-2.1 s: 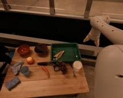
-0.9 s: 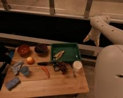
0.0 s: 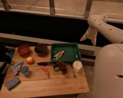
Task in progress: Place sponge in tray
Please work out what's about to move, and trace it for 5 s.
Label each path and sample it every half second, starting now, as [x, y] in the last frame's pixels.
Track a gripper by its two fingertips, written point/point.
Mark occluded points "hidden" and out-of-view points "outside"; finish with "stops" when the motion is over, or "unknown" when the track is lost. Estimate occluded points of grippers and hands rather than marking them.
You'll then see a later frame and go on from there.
robot's right gripper: [83, 41]/[96, 46] [73, 40]/[86, 44] [59, 41]/[72, 43] [52, 43]/[66, 44] [48, 46]/[62, 46] [34, 54]/[49, 52] [22, 62]/[38, 57] [21, 63]/[37, 58] [15, 70]/[32, 64] [6, 79]/[23, 72] outside/[16, 73]

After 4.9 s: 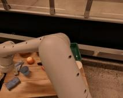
blue sponge: [13, 84] [13, 84] [13, 84] [13, 84] [13, 84] [13, 84] [13, 84] [13, 83] [13, 83] [13, 80] [13, 78]
robot's right gripper: outside/[18, 74] outside/[16, 73] outside/[16, 73] outside/[16, 73] outside/[15, 75] [1, 84]/[17, 75] [5, 84]/[20, 76] [7, 85]/[22, 78] [11, 83]/[18, 80] [14, 82]/[15, 82] [15, 77]/[16, 76]

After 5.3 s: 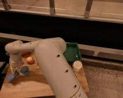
blue sponge: [13, 76] [21, 68] [29, 60] [37, 57] [37, 56] [41, 51] [49, 47] [57, 45] [63, 44] [67, 44] [70, 45]
blue plastic cup: [25, 71] [27, 70] [29, 69] stops
robot's right gripper: [18, 72]/[19, 71] [22, 64]/[23, 63] [34, 57]/[35, 57] [41, 55]/[42, 55] [41, 55]/[42, 55] [45, 50]/[46, 50] [55, 46]/[56, 46] [63, 43]/[64, 44] [66, 44]/[66, 44] [68, 43]/[68, 44] [76, 46]/[76, 47]

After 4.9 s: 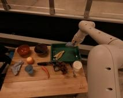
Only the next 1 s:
blue sponge: [71, 44] [70, 48] [69, 51]
robot's right gripper: [75, 45]/[76, 46] [73, 49]/[77, 52] [70, 49]/[77, 55]

